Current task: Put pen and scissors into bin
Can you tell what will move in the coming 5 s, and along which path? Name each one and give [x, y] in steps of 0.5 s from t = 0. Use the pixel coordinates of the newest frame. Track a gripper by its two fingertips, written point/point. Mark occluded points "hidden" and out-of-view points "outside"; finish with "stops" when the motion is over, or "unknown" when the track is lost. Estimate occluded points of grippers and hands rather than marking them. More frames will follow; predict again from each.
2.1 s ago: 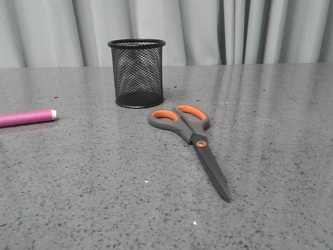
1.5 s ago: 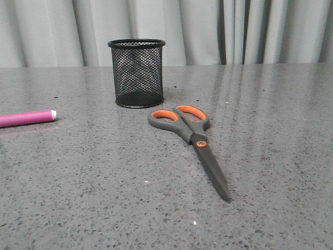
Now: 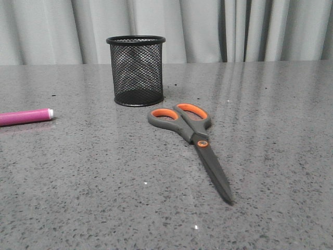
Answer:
pink pen: [26, 117] [26, 117] [26, 117] [26, 117] [26, 117] [13, 28] hidden hidden [136, 23] [142, 52] [138, 59]
robot's left gripper: outside outside [32, 116]/[26, 134] [53, 130]/[49, 143] [61, 137]/[61, 140] [80, 21]/[82, 23] outside outside outside outside outside

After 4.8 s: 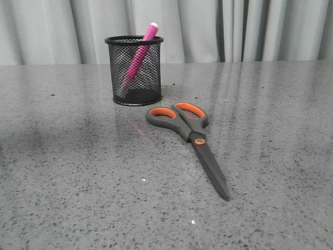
gray and orange scissors: [194, 137] [194, 137] [194, 137] [194, 137] [194, 137] [193, 137] [191, 137] hidden hidden hidden [124, 22]
robot's right gripper: outside outside outside [193, 31]/[225, 31] [168, 117]/[199, 111] [171, 116]/[209, 108] [168, 144]/[206, 135] [174, 137]/[191, 133] outside outside [113, 13]/[126, 13]

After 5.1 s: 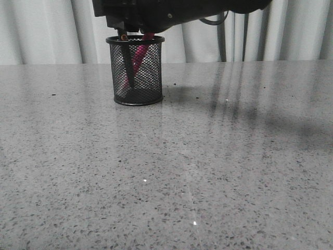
gray and orange scissors: [122, 29] [124, 39] stops
robot's right gripper: [114, 17]/[126, 16] [120, 30]/[133, 30] [111, 5]/[139, 5] outside outside stops

